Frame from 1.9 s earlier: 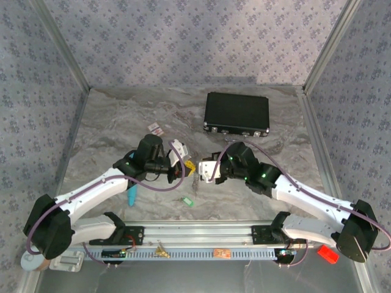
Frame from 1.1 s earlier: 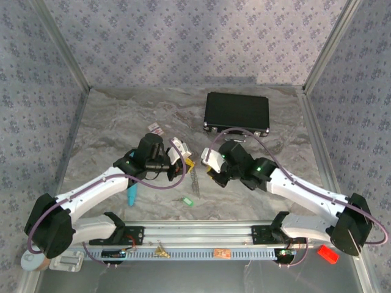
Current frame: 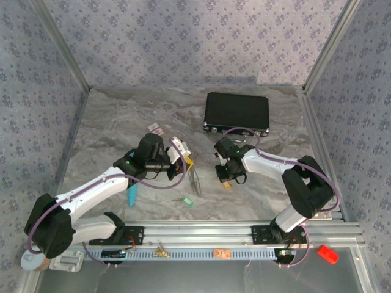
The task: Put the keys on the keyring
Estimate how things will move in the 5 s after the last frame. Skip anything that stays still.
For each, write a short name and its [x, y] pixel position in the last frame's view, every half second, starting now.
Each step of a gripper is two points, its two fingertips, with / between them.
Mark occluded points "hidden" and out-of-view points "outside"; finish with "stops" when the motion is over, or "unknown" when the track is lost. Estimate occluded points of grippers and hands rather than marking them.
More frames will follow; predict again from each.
key with yellow tag: [226, 184] [226, 184] [226, 184] [226, 184] [226, 184] [226, 184] [220, 179] [211, 167] hidden hidden hidden
robot's right gripper: [222, 178]/[224, 177] [222, 178]/[224, 177] [222, 178]/[224, 177] [222, 178]/[224, 177] [223, 178]/[224, 178] [223, 179]/[224, 178] [220, 171]/[220, 171] [213, 166]/[213, 166] [206, 166]/[206, 166] [202, 164]/[202, 163] [200, 165]/[200, 165]

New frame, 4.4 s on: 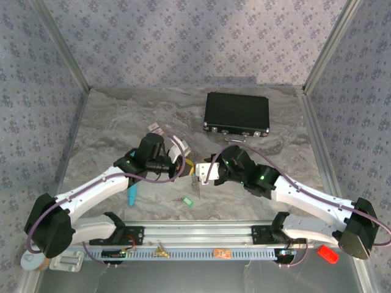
robot's right gripper: [202, 164]/[202, 164] [200, 165]/[200, 165] [199, 163]/[199, 163] [199, 165]/[199, 164] [199, 166]/[199, 165] [199, 168]/[199, 168] [206, 173]/[206, 165] [204, 172]/[205, 166] [200, 170]/[201, 165] [198, 172]/[199, 168] [199, 172]/[199, 171]

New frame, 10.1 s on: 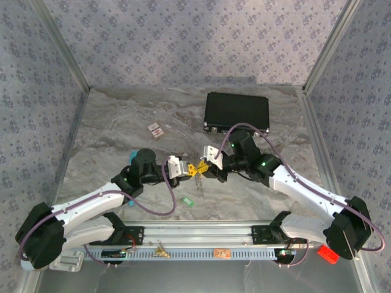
robot's right gripper: [198, 171]/[198, 169] [200, 170]/[200, 170] [200, 171]/[200, 170] [200, 173]/[201, 170] [200, 172]/[200, 172] [200, 174]/[200, 170] [203, 175]/[205, 167] [206, 174]/[207, 166] [206, 172]/[204, 165] [204, 170]/[203, 167] [204, 171]/[204, 170]

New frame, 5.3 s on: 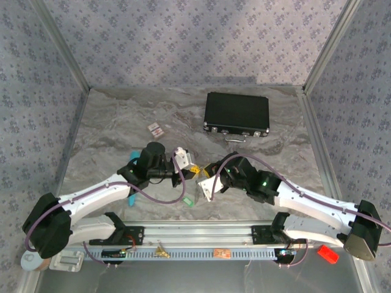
robot's right gripper: [204, 171]/[204, 171] [206, 182]/[204, 176] [208, 171]/[210, 163] [202, 172]/[204, 166] [202, 171]/[202, 169] [202, 171]/[202, 169] [203, 171]/[203, 171] [201, 173]/[201, 173] [204, 179]/[205, 171] [203, 175]/[204, 170] [204, 172]/[204, 172]

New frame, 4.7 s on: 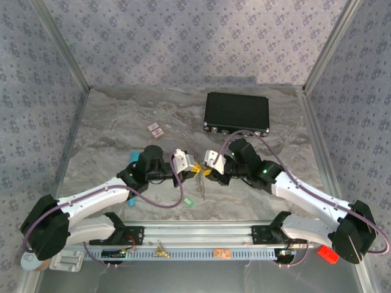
robot's right gripper: [203, 173]/[204, 170] [203, 174]/[203, 174] [210, 176]/[211, 170] [206, 172]/[207, 167] [205, 172]/[205, 168] [205, 172]/[205, 172] [204, 175]/[204, 174] [205, 176]/[205, 169] [205, 181]/[207, 173] [202, 175]/[204, 170] [202, 176]/[202, 175]

